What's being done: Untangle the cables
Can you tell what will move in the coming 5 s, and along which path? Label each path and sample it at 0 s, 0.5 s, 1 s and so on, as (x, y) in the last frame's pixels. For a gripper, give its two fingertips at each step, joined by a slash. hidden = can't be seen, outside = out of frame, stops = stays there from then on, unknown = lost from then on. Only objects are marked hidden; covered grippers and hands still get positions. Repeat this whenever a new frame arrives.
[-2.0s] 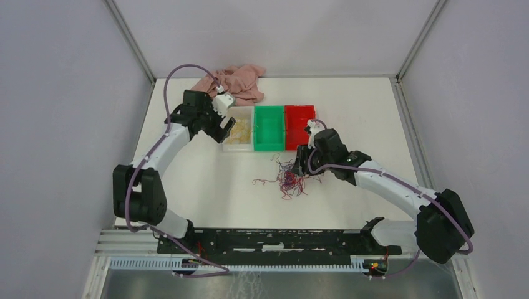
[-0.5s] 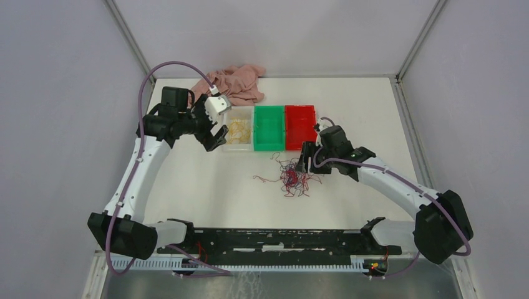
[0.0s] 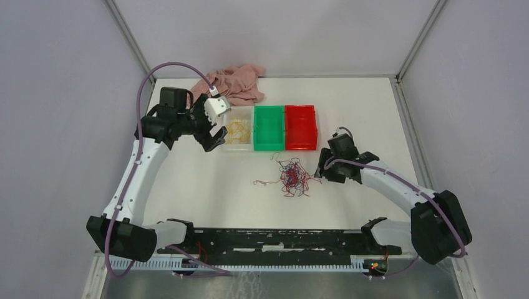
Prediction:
robot's right gripper: (315, 175)/(327, 178) (315, 170)/(325, 174) (316, 162)/(325, 167) (315, 168)/(321, 172) (315, 164)/(316, 164) (312, 163)/(317, 166) (310, 163)/(310, 163) (320, 134)/(320, 134) (314, 164)/(326, 171) (312, 164)/(320, 169) (313, 164)/(313, 164)

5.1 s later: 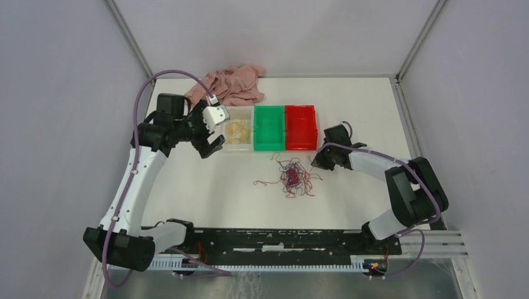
short red cable: (304, 176) (318, 163) (324, 137) (298, 126) (264, 131) (244, 136) (254, 131) (269, 125) stops
robot's left gripper: (211, 124)/(222, 147) (211, 127)/(222, 149) (212, 127)/(222, 150) (215, 127)/(226, 150) (227, 124)/(235, 148) (234, 133)/(239, 152) (228, 138)/(233, 151) (219, 137)/(229, 161) stops
robot's right gripper: (313, 163)/(313, 163) (327, 143)/(327, 143) (325, 114)/(325, 114) (292, 99)/(292, 99) (258, 109)/(258, 109) (239, 119)/(239, 119) (258, 107)/(258, 107) (267, 102)/(267, 102) (273, 106)/(283, 107) (299, 151)/(310, 151) (302, 168)/(308, 168)

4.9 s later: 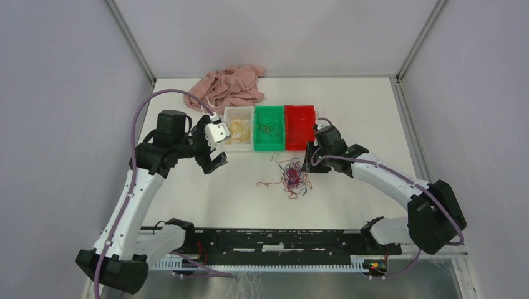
long red cable: (288, 178) (288, 176) (278, 170) (246, 182) (242, 177) (248, 171) (249, 169) (246, 167) (248, 162) (257, 162) (263, 153)
purple cable tangle: (293, 177) (293, 175) (285, 168) (256, 180) (249, 176) (254, 169) (253, 166) (249, 167) (251, 165) (263, 172) (273, 179)
thin red cable: (286, 168) (286, 167) (281, 167) (253, 179) (247, 176) (251, 169) (251, 166) (247, 167) (250, 163) (260, 167) (268, 171)
robot's left gripper: (217, 137)/(227, 161) (216, 137)/(226, 161) (228, 132)/(235, 158) (246, 139)/(252, 162) (249, 148)/(253, 158) (251, 151)/(251, 151) (252, 150)/(252, 150) (256, 149)/(256, 149) (261, 143)/(261, 143) (262, 135)/(262, 135) (257, 114)/(257, 114)
robot's right gripper: (303, 169)/(309, 169) (301, 164)/(301, 164) (280, 152)/(280, 152) (257, 158)/(257, 158) (247, 161)/(247, 161) (245, 163)/(248, 163) (263, 155)/(271, 154) (248, 163)/(259, 158) (245, 157)/(254, 154) (258, 169)/(266, 167) (264, 170)/(276, 168)

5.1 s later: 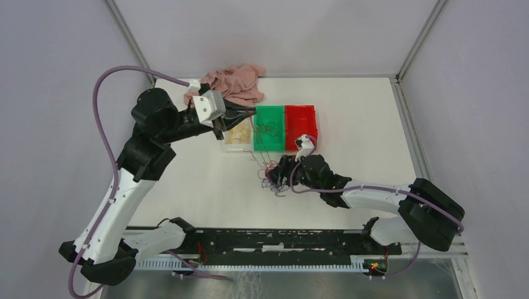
long red cable: (264, 152) (254, 134) (231, 117) (203, 109) (196, 107) (244, 140) (251, 167) (247, 175) (245, 174) (247, 173) (249, 181)
purple cable tangle: (274, 180) (287, 193) (290, 194) (291, 193) (296, 193) stops
thin red cable: (269, 171) (283, 176) (284, 174) (285, 174) (289, 174) (291, 178) (291, 178) (293, 178) (296, 179) (299, 179) (300, 179)
robot's left gripper: (256, 108)/(256, 108) (230, 62)/(230, 62) outside outside outside (208, 23)/(208, 23) (224, 75)/(224, 75) (225, 86)/(225, 86) (225, 83)/(225, 83) (229, 108)/(229, 108) (247, 163)/(248, 165)
robot's right gripper: (267, 173)/(280, 171) (282, 188)/(297, 185) (286, 188)/(301, 185) (287, 187)/(303, 185) (296, 185)/(313, 183) (287, 174)/(303, 165) (275, 190)/(284, 177) (265, 200)/(271, 190) (256, 215)/(262, 205) (253, 183)/(253, 183) (253, 169)/(253, 169)

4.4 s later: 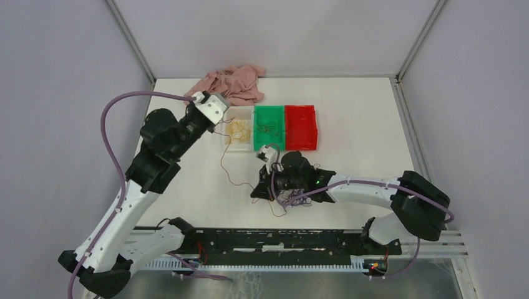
long red cable: (246, 171) (248, 179) (250, 186) (249, 185) (248, 184) (247, 183) (248, 182) (227, 146) (234, 120) (255, 113) (248, 111)
purple cable tangle: (295, 197) (295, 196) (295, 195) (295, 195) (292, 194) (277, 186) (279, 181) (288, 180) stops
thin red cable: (299, 179) (300, 179) (301, 179) (301, 179) (301, 179) (299, 175) (299, 174) (304, 173) (307, 173) stops
robot's left gripper: (226, 94)/(226, 94) (245, 156)/(246, 158) (250, 167)/(253, 180) (256, 171)/(256, 173) (255, 170)/(255, 170) (256, 159)/(256, 159) (254, 147)/(254, 147) (222, 90)/(222, 90) (216, 57)/(216, 57) (229, 40)/(229, 40) (228, 39)/(228, 39)
robot's right gripper: (251, 194)/(251, 194) (254, 168)/(254, 168) (252, 170)/(252, 170) (250, 168)/(250, 168) (270, 171)/(276, 168) (278, 192)/(286, 190) (282, 189)/(285, 189) (296, 187)/(297, 187) (298, 185)/(313, 184) (266, 164)/(280, 151) (248, 152)/(254, 146)

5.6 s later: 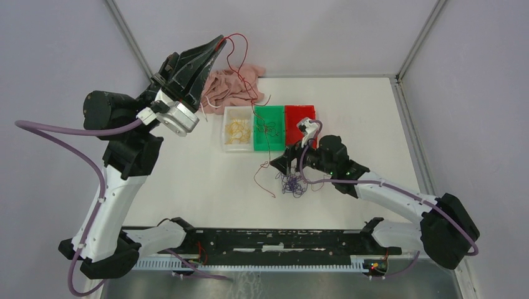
long red cable: (256, 113) (250, 109) (245, 105) (258, 111) (261, 103) (261, 94) (265, 82) (266, 86) (263, 102) (266, 113) (272, 109)
robot's left gripper: (225, 37)/(225, 37) (225, 38)/(225, 38) (225, 39)/(225, 39) (240, 32)/(240, 32) (244, 23)/(244, 23) (244, 22)/(244, 22) (246, 31)/(246, 31) (248, 53)/(248, 53) (244, 56)/(244, 56) (254, 57)/(254, 57) (263, 42)/(263, 42)
robot's right gripper: (270, 162)/(283, 152) (252, 169)/(259, 154) (252, 143)/(252, 143) (260, 133)/(264, 129) (267, 159)/(276, 146) (258, 137)/(262, 132) (267, 103)/(267, 103) (270, 107)/(270, 107) (265, 122)/(271, 120) (276, 133)/(295, 130) (291, 125)/(310, 126)

